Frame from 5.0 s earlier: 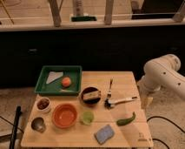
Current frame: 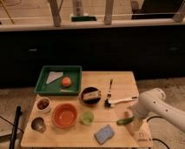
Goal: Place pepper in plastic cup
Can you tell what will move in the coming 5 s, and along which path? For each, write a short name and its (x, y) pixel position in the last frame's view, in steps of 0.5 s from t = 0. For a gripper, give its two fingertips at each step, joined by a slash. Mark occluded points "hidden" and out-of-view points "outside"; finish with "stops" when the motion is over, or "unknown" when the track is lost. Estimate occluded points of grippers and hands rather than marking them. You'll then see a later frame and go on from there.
green pepper: (127, 121) (124, 119) (122, 118) (119, 117) (116, 116) (113, 114) (111, 113) (108, 112) (105, 111) (103, 110) (100, 108)
robot's right gripper: (135, 130)/(128, 110) (136, 131)/(129, 111) (136, 131)/(130, 113) (135, 128)/(132, 118) (136, 123)/(135, 122) (135, 121)/(135, 119) (133, 118)/(132, 116) (128, 115)/(127, 113) (121, 113)/(121, 112) (114, 113)/(114, 111) (109, 110)/(109, 109)

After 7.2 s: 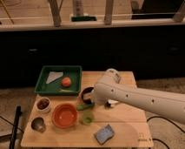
green pepper: (86, 106) (84, 111) (82, 115) (81, 117) (81, 117) (82, 117) (80, 121) (78, 129) (79, 134) stops
robot's right gripper: (96, 105)/(95, 104) (91, 108)/(89, 107) (90, 111)/(88, 110) (89, 112)/(88, 112) (89, 113)/(88, 112) (93, 116)/(84, 110) (99, 118)/(80, 106) (99, 118)/(81, 106) (99, 118)/(80, 107) (99, 118)/(80, 106) (99, 116)/(80, 105)

